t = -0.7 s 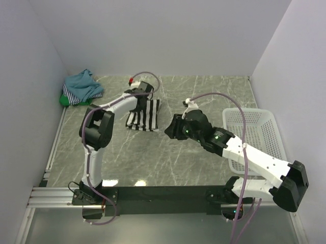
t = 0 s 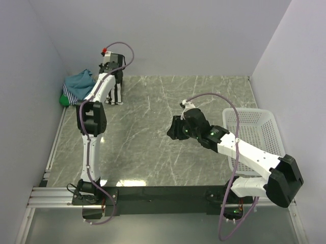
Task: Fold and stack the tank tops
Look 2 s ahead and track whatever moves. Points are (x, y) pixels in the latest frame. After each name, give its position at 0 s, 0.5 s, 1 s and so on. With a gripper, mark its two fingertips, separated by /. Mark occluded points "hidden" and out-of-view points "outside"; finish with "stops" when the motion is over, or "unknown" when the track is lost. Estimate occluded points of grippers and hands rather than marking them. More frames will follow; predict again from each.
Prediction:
black-and-white striped tank top: (114, 92) (104, 86) (91, 81) (83, 79) (85, 80)
robot's left gripper: (102, 81)/(102, 81) (93, 72)/(93, 72) (76, 72)/(76, 72) (64, 80)/(70, 76) (63, 74)/(73, 67)

